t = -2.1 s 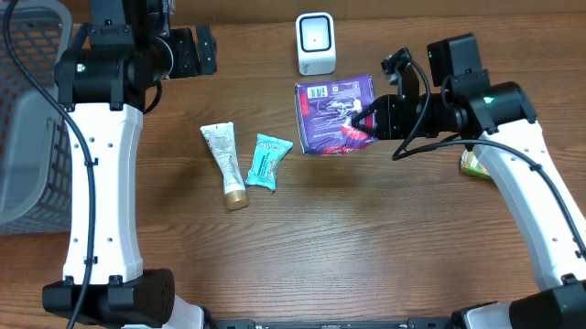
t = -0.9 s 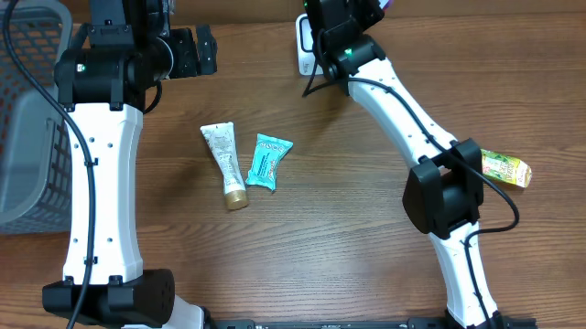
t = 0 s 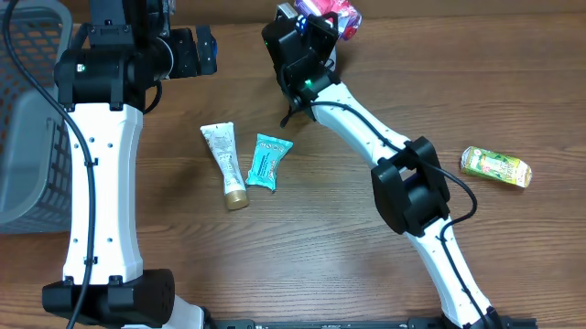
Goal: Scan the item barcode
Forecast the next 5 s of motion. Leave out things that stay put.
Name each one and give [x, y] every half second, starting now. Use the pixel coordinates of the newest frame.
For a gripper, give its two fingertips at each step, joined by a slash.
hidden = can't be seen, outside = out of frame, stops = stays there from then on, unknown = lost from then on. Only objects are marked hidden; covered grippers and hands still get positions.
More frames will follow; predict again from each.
purple packet: [330, 16] [334, 12] [336, 15] [340, 16] [332, 16] [373, 54] [446, 85] [498, 117] [505, 128] [509, 129] [510, 129]
robot's right gripper: [336, 21]/[337, 20] [340, 18]/[340, 17] [341, 22]/[342, 21] [347, 23]/[347, 22] [337, 26]/[337, 25] [381, 23]/[382, 22] [488, 78]/[489, 78] [507, 131]/[511, 143] [497, 111]/[518, 142] [345, 118]/[372, 129] [277, 157]/[295, 164]

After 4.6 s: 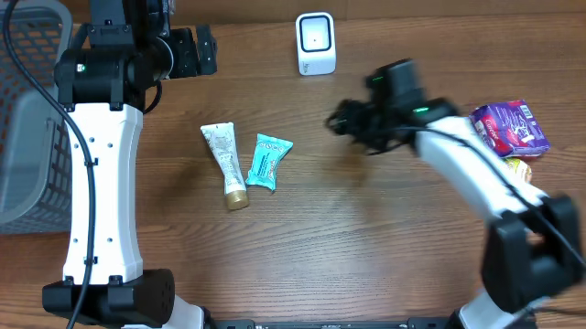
teal packet: [268, 162] [269, 161] [287, 163] [331, 167] [328, 152] [330, 152] [330, 153] [333, 152] [339, 150] stops
robot's right gripper: [319, 127]/[344, 137] [269, 162]/[287, 169] [271, 183]/[275, 185] [338, 188]/[340, 187] [354, 151]/[381, 137] [311, 122]/[336, 123] [319, 149]/[327, 152] [322, 165]/[338, 164] [350, 129]/[367, 128] [360, 124]/[385, 112] [350, 140]/[368, 132]

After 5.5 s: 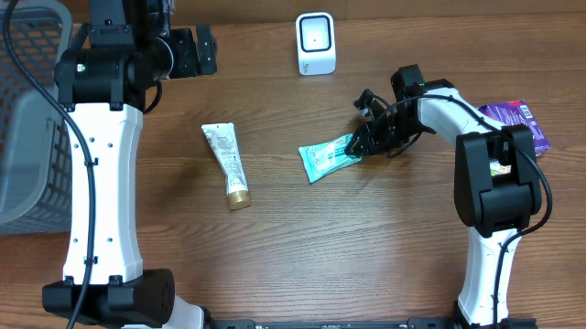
teal packet: [330, 157] [329, 158] [326, 159] [333, 159] [351, 158] [358, 157] [358, 156] [358, 154] [363, 145] [340, 139] [315, 128]
robot's right gripper: [347, 152]/[353, 151] [337, 149]/[355, 150] [328, 154]/[348, 153] [343, 154]/[343, 154] [397, 142]/[397, 142] [360, 132]/[381, 130] [317, 161]/[342, 146] [332, 164]/[349, 149] [368, 157]/[369, 156] [343, 155]/[343, 155] [305, 115]/[305, 115]

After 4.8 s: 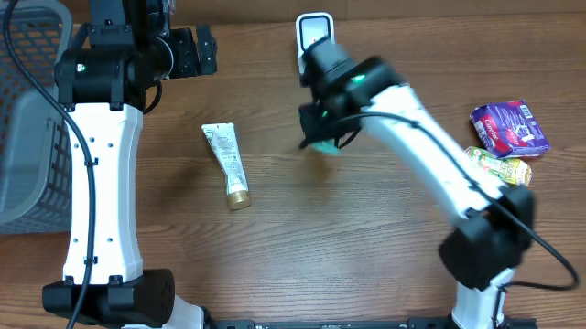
teal packet: [328, 135] [304, 126] [312, 156] [312, 156] [312, 156] [321, 162] [327, 164] [327, 162] [325, 159] [323, 156] [322, 152]
robot's right gripper: [314, 131]/[314, 131] [314, 127]/[314, 127] [339, 152]/[354, 160] [315, 135]/[333, 138] [286, 120]/[306, 124] [276, 153]/[295, 158] [322, 166]/[347, 168] [341, 165]/[368, 167] [350, 184]/[356, 185] [354, 167]/[358, 167] [344, 147]/[367, 151]

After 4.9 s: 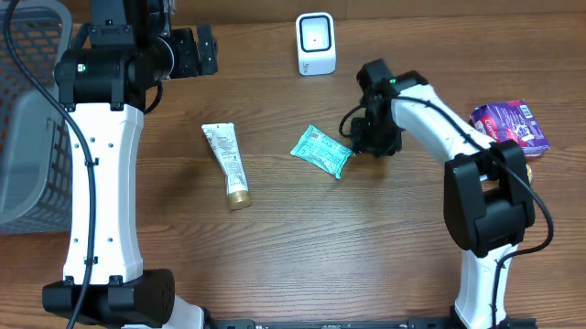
teal packet: [322, 152] [318, 151] [310, 142] [320, 133] [330, 121] [340, 108] [355, 66] [359, 46] [354, 14] [344, 4] [327, 14]
robot's right gripper: [351, 150]/[371, 153] [331, 153]/[347, 162] [331, 146]/[331, 146] [337, 146]/[337, 146] [363, 115]/[363, 115] [369, 110]/[369, 110] [377, 85]/[377, 85] [370, 49]/[370, 49] [354, 22]/[354, 22] outside [326, 22]/[326, 22]

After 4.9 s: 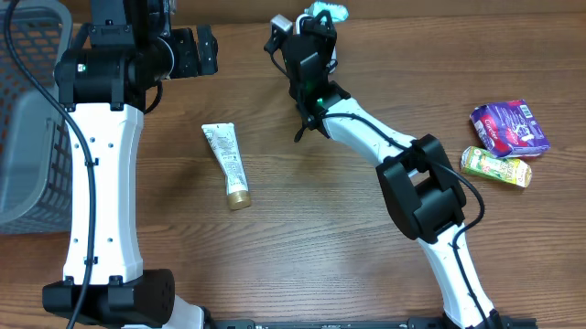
teal packet: [327, 14] [325, 17] [326, 19] [331, 17] [318, 12] [346, 1] [461, 45] [504, 82] [499, 114] [495, 139] [495, 139]
robot's right gripper: [328, 19]/[328, 19] [323, 18]/[323, 18] [331, 22]/[331, 22] [331, 21]/[331, 21] [320, 17]/[320, 17] [340, 2]/[340, 2] [491, 61]/[491, 61] [520, 121]/[520, 121] [522, 123]/[551, 161] [422, 68]/[460, 87] [264, 133]/[299, 127]

